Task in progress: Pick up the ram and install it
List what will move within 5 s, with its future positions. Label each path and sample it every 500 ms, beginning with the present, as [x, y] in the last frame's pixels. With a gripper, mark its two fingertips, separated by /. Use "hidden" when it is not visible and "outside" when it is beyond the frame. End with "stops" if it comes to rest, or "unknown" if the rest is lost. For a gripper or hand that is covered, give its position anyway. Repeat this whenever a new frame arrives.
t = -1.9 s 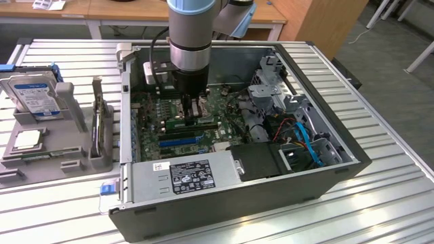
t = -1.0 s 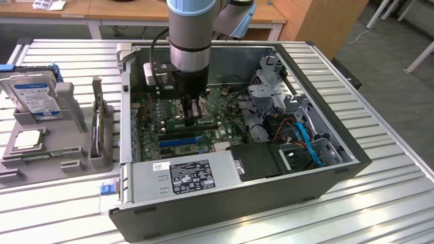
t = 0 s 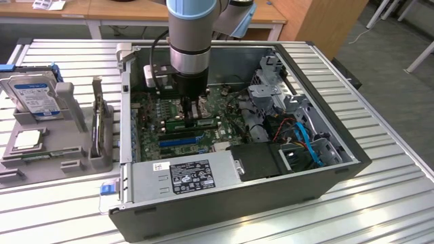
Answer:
gripper: [188, 127]/[188, 127] [188, 126]/[188, 128] [188, 125]/[189, 129] [188, 120]/[189, 125] [189, 114]/[190, 118] [193, 107]/[194, 112] [196, 103]/[197, 108] stops

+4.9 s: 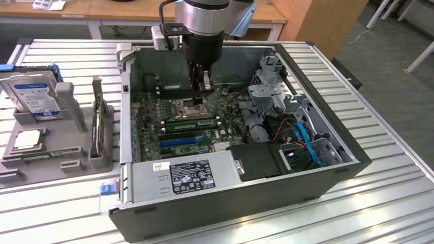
gripper: [196, 105]/[196, 105] [198, 105]/[198, 105] [207, 104]/[207, 104] [215, 103]/[215, 104] [215, 104]/[216, 105] [215, 107]/[215, 107] [215, 110]/[215, 110] [214, 112]/[214, 112] [214, 115]/[214, 115] [213, 117]/[213, 117] [213, 119]/[213, 120]

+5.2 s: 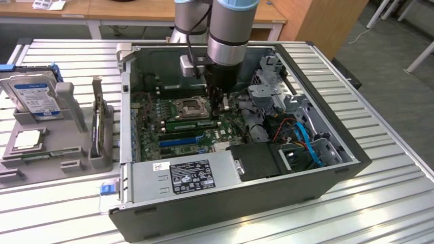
gripper: [213, 120]/[213, 121] [212, 123]/[212, 123] [212, 122]/[213, 122] [208, 121]/[208, 121] [200, 122]/[200, 122] [191, 123]/[191, 123] [182, 124]/[182, 124] [174, 125]/[174, 125] [174, 127]/[174, 127] [174, 128]/[174, 128] [174, 122]/[174, 122]

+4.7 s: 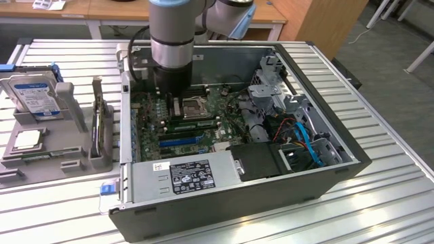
gripper: [174, 125]/[174, 126] [176, 120]/[176, 120] [185, 116]/[185, 116] [194, 114]/[194, 115] [203, 113]/[203, 113] [209, 106]/[209, 106] [211, 99]/[211, 99] [213, 92]/[213, 92] [214, 87]/[214, 87] stops

